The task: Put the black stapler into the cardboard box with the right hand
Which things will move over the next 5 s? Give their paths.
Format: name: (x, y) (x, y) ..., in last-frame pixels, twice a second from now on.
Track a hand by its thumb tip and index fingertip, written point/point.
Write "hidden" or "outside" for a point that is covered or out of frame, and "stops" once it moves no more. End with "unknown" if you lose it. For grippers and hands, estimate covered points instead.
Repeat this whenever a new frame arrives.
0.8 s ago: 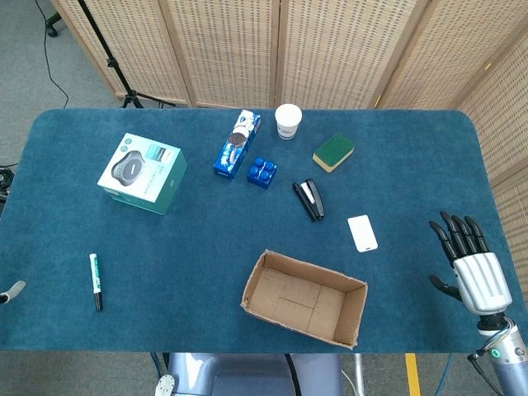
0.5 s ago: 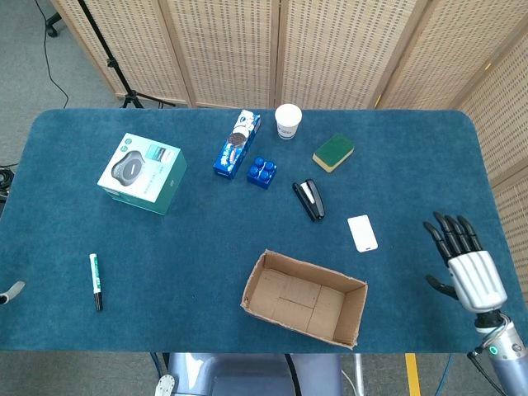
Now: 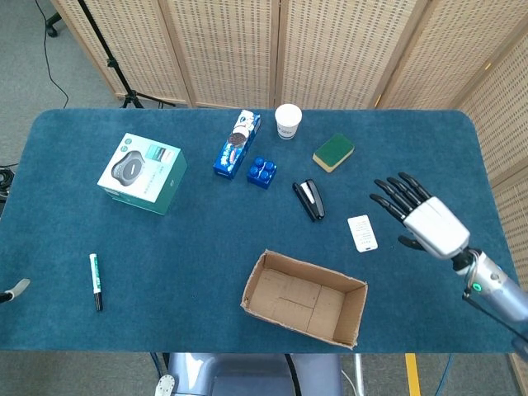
black stapler: (309, 200) (309, 200) (309, 200) hidden (314, 201) (326, 203) (336, 203) (336, 203) (336, 203) (336, 203) (328, 201)
left robot hand: (28, 280)/(0, 216) (33, 275)/(7, 212) (37, 270)/(13, 208) (39, 271)/(15, 209) (39, 270)/(16, 208) (43, 271)/(22, 210) (46, 274)/(28, 213) stops
right robot hand: (399, 238)/(371, 196) (339, 214)/(320, 187) (288, 194)/(277, 180) (277, 196)/(266, 181) (292, 196)/(279, 178) (324, 196)/(313, 172) (340, 200)/(331, 165) (328, 205)/(315, 169) (320, 208)/(311, 180) (320, 208)/(317, 186) (314, 205)/(313, 184)

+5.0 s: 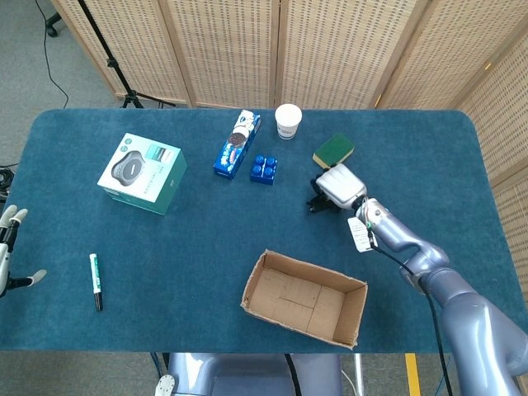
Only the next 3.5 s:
black stapler: (328, 201) (328, 232) (316, 257) (307, 267) (312, 271) hidden (316, 316) (316, 316)
left robot hand: (45, 271)/(26, 210) (39, 276)/(17, 212) (33, 279)/(9, 214) (33, 280)/(8, 215) (34, 280)/(12, 215) (36, 280)/(14, 216) (35, 280)/(12, 216) (33, 280)/(9, 216)
right robot hand: (314, 205)/(313, 184) (316, 240)/(313, 224) (308, 274)/(298, 266) (295, 264)/(285, 273) (293, 252)/(277, 276) (305, 274)/(274, 283) (309, 271)/(277, 253) (400, 248)/(386, 196)

